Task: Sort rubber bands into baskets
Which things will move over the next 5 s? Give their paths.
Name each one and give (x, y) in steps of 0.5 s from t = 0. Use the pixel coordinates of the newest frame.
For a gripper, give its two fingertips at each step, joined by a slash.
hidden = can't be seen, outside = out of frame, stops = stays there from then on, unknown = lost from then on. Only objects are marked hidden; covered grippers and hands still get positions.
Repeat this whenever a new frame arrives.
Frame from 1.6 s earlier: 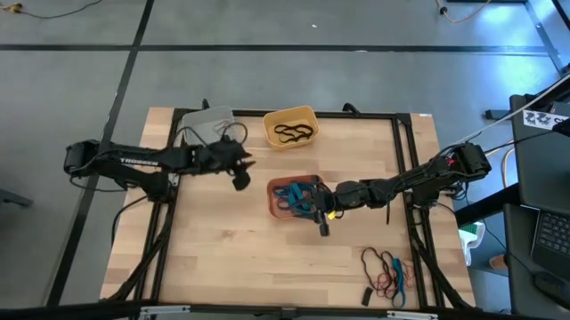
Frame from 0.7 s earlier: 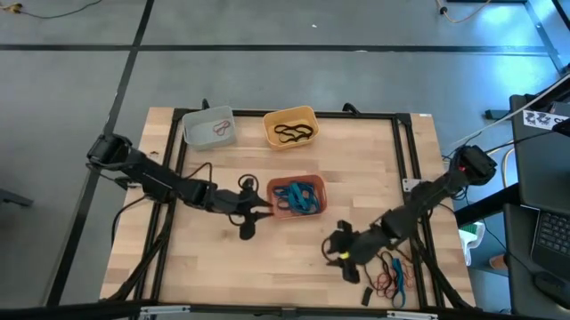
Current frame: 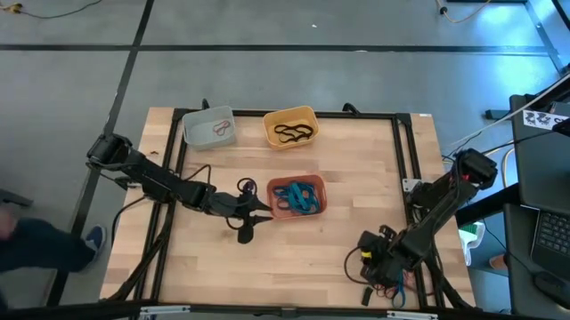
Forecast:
thin black rubber band: hidden hidden hidden hidden hidden hidden hidden (329, 191) (319, 160) (309, 129) (300, 119)
robot's left gripper: (273, 211)/(273, 218) (273, 211)/(273, 218) (274, 209)/(274, 217) (274, 209)/(274, 217) (274, 209)/(274, 217) (274, 209)/(274, 217) (271, 210)/(271, 218) (261, 202)/(260, 210) (253, 186)/(253, 195) (253, 181)/(254, 189) (254, 181)/(254, 189)
robot's right gripper: (363, 259)/(367, 251) (363, 257)/(368, 250) (360, 262)/(367, 257) (358, 270)/(364, 265) (357, 268)/(362, 263) (350, 258)/(350, 258) (333, 228)/(333, 227) (328, 186)/(328, 185) (316, 145)/(316, 145) (304, 114)/(305, 113) (302, 119)/(303, 118)

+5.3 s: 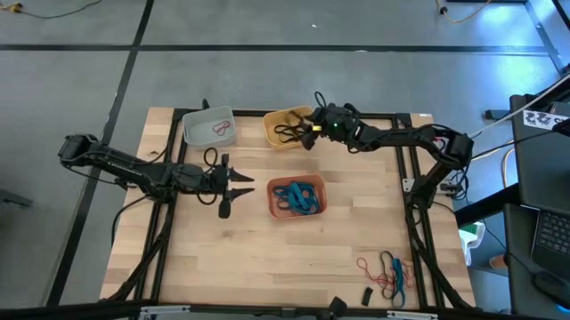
thin black rubber band: (388, 275) (388, 275) (388, 275) (388, 275) (388, 275) (388, 275) (388, 275) (385, 266) (380, 256) (370, 242) (354, 228)
robot's left gripper: (254, 181)/(254, 189) (254, 182)/(254, 190) (257, 183)/(257, 190) (264, 187)/(265, 195) stops
robot's right gripper: (300, 123)/(304, 117) (304, 139)/(309, 130) (321, 195)/(323, 184) (339, 239)/(340, 228) (364, 256)/(368, 246) (387, 258)/(392, 247) (385, 257)/(390, 247) (386, 253)/(387, 251) (378, 247)/(378, 246) (365, 231)/(365, 230) (353, 204)/(353, 204)

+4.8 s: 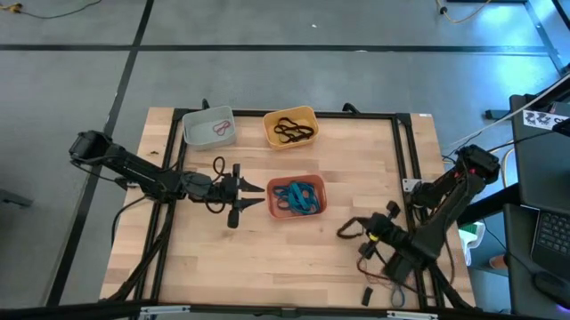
thin black rubber band: (354, 228) hidden hidden hidden hidden (295, 131) (295, 136) stops
robot's right gripper: (358, 219)/(358, 219) (349, 182)/(349, 181) (335, 151)/(335, 151) (309, 120)/(310, 119) (304, 106)/(304, 106) (303, 121)/(306, 118) (302, 134)/(308, 126) (308, 161)/(311, 151) (324, 214)/(325, 204) (347, 236)/(352, 227) (372, 251)/(378, 243)

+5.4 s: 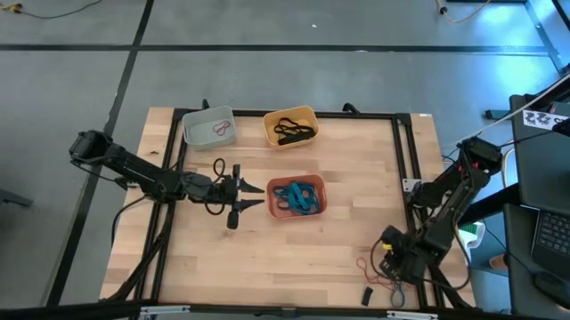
thin blue rubber band: (396, 283) (396, 283) (396, 283) (383, 275) (369, 268) (350, 249) (327, 222) (308, 201) (300, 196) stops
robot's right gripper: (388, 261)/(394, 253) (392, 260)/(399, 252) (393, 259)/(394, 257) (390, 262)/(390, 261) (369, 256)/(370, 256) (347, 228)/(348, 227) (330, 208)/(330, 207) (307, 181)/(307, 181) (308, 184)/(308, 183) (309, 185)/(309, 184) (306, 199)/(309, 189)

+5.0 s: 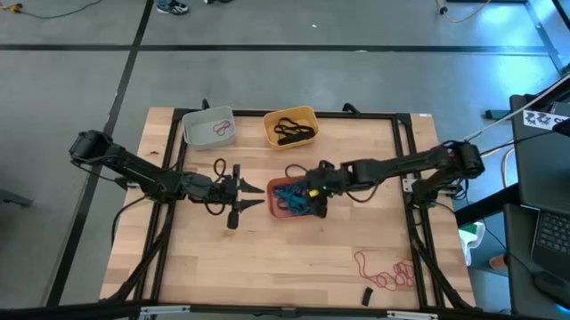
short wide black rubber band: (367, 296) (367, 296) (367, 296) hidden hidden hidden hidden (330, 271) (326, 241) hidden hidden
robot's right gripper: (306, 199)/(309, 189) (319, 236)/(320, 225) (336, 272)/(339, 261) (353, 292)/(360, 284) (367, 293)/(375, 286) (365, 294)/(371, 286) (366, 292)/(367, 291) (342, 283)/(342, 282) (330, 237)/(330, 236) (325, 185)/(325, 185) (304, 144)/(304, 144)

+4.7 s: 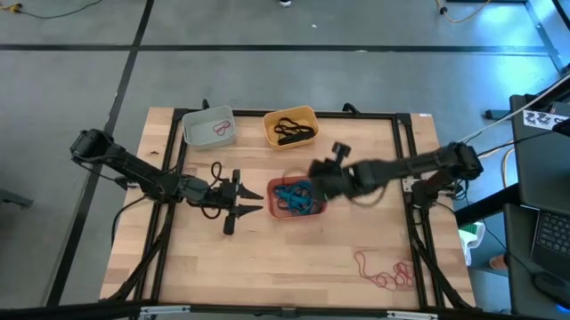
thin red rubber band: (375, 273) (375, 273) (375, 273) (375, 273) (375, 273) (375, 273) hidden (375, 273) (375, 273) (375, 273) (364, 267)
robot's right gripper: (319, 164)/(319, 164) (303, 131)/(303, 131) (300, 122)/(302, 121) (301, 135)/(308, 128) (293, 187)/(298, 176) (319, 245)/(323, 233) (354, 267)/(362, 257) (360, 265)/(369, 258) (358, 263)/(364, 258) (351, 258)/(352, 258) (332, 249)/(332, 249)

